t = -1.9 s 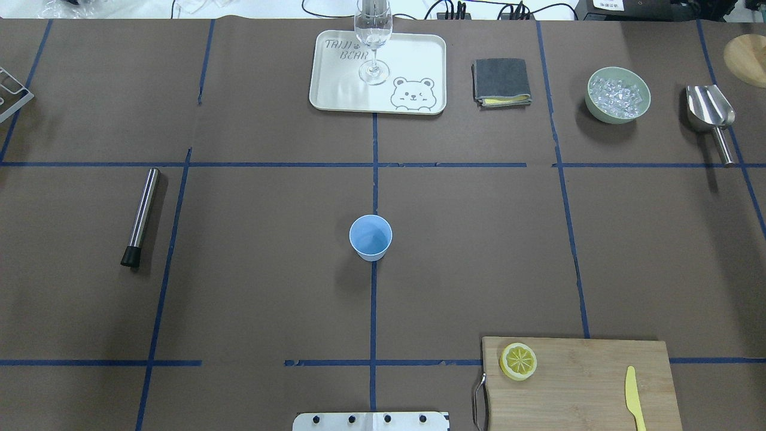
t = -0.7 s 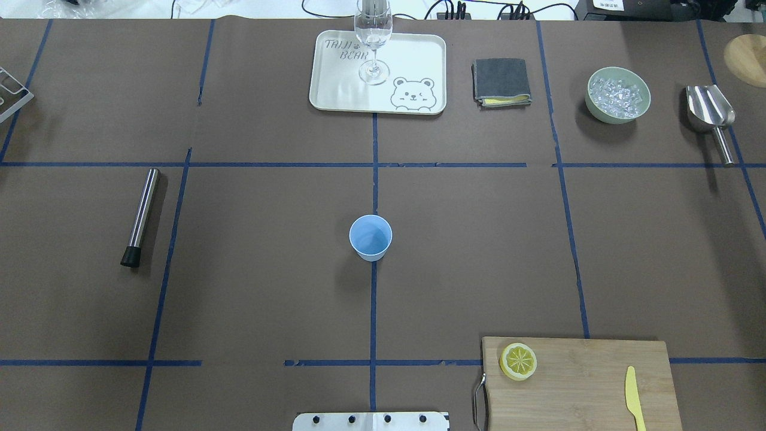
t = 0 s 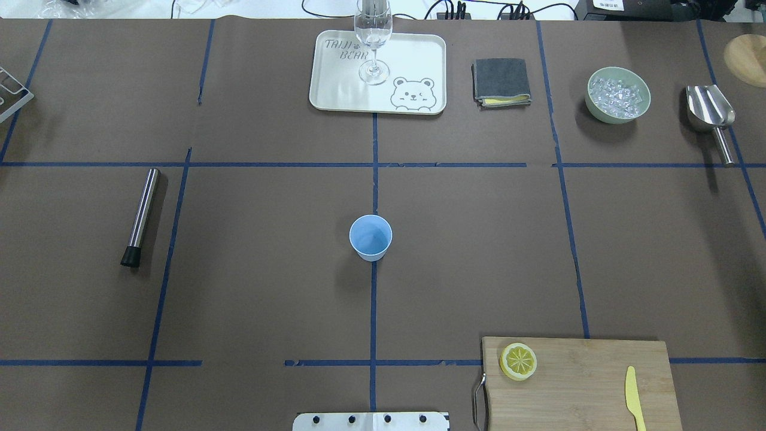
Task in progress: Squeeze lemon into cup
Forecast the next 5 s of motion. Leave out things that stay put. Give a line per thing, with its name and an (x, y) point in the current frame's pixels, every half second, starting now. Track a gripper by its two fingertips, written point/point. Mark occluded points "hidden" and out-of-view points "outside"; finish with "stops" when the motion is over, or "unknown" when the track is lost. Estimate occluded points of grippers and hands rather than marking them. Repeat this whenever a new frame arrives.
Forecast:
robot's right gripper: outside outside (711, 167)/(753, 157) (609, 213)/(652, 204) (522, 272)/(569, 264) (495, 330)/(542, 318) (493, 363)/(540, 348) (498, 365)/(544, 351) stops

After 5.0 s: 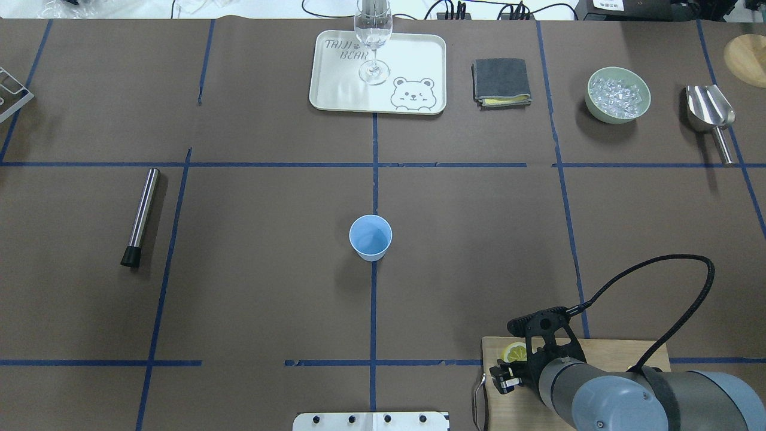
lemon slice: (519, 359) (519, 359) (519, 359) (519, 359) (518, 358) (517, 357) (518, 352) (518, 343) (517, 335) stops
robot's right gripper: (502, 364)/(539, 353) (500, 364)/(535, 353) (501, 364)/(536, 353) (501, 364)/(537, 353) (502, 363)/(535, 353) (503, 362)/(534, 352) (503, 359)/(533, 350) (504, 349)/(535, 340) (504, 341)/(529, 334) stops

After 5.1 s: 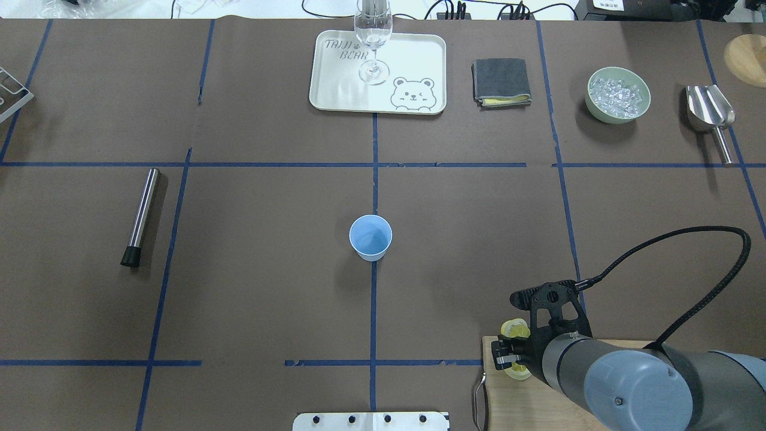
lemon slice: (516, 333) (485, 316) (455, 300) hidden (373, 236) (367, 232) (368, 232) (370, 236) stops
robot's right gripper: (502, 340)/(527, 333) (475, 333)/(501, 327) (441, 308)/(469, 303) (405, 268)/(432, 265) (366, 233)/(392, 231) (351, 224)/(376, 223) (356, 229)/(382, 228) (350, 230)/(388, 228) (352, 231)/(396, 227) (419, 197)/(469, 185) (547, 155)/(593, 138)

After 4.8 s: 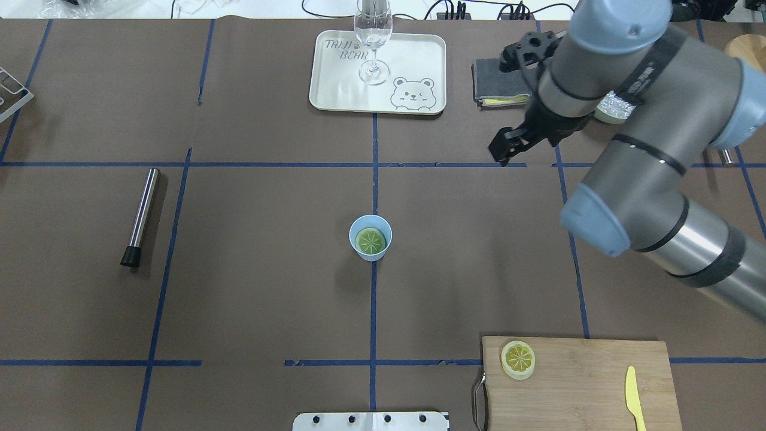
steel muddler with black tip: (141, 218) (141, 218) (141, 218) (141, 218) (141, 218) (143, 218) (146, 218) (149, 196) (163, 161) (204, 116) (254, 83)
robot's left gripper: outside outside (51, 149)/(95, 153) (113, 185)/(151, 184) (127, 194)/(158, 195) (142, 199)/(167, 200) (150, 201)/(163, 202) (153, 180)/(165, 181) (168, 140)/(180, 144) (214, 97)/(226, 102) (255, 51)/(267, 59)
robot's right gripper: (501, 163)/(547, 145) (644, 161)/(693, 149) (726, 177)/outside outside outside outside stops

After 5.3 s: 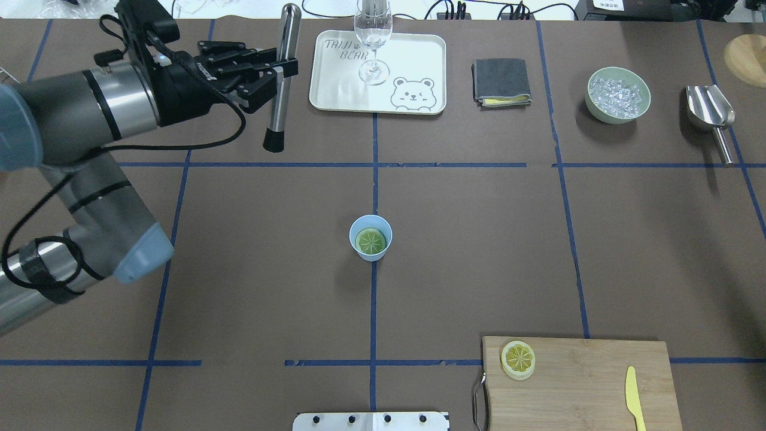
steel muddler with black tip: (283, 80) (337, 126) (349, 155) (357, 169) (365, 184) (369, 194) (370, 202) (377, 189) (345, 172) (294, 160) (222, 163)
robot's left gripper: (289, 57)/(299, 66) (343, 102)/(353, 113) (353, 148)/(363, 158) (363, 163)/(373, 172) (371, 165)/(381, 175) (369, 174)/(380, 184) (372, 183)/(382, 192) (380, 168)/(391, 178) (386, 142)/(397, 152) (311, 138)/(322, 146) (226, 143)/(239, 146)

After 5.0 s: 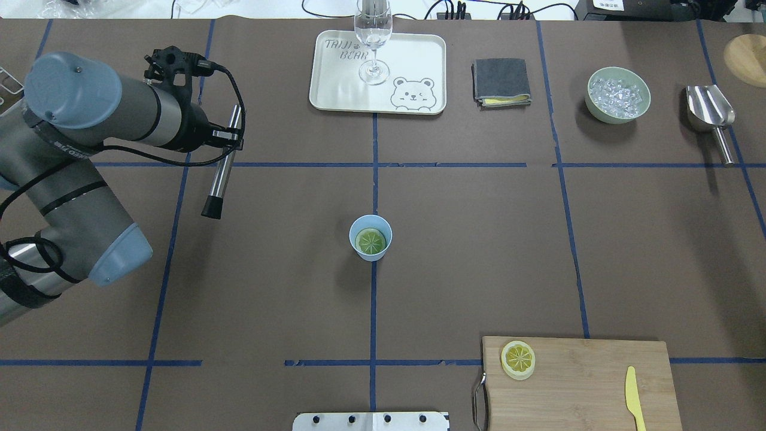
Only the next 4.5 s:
steel muddler with black tip: (225, 163) (160, 170) (129, 182) (126, 191) (128, 195) (128, 198) (129, 205) stops
robot's left gripper: (229, 143)/(242, 145) (159, 153)/(173, 153) (129, 165)/(143, 165) (127, 173)/(141, 174) (130, 176)/(144, 178) (130, 179)/(144, 182) (133, 186)/(146, 189) (126, 189)/(147, 193) (114, 184)/(156, 192) (65, 144)/(113, 161)

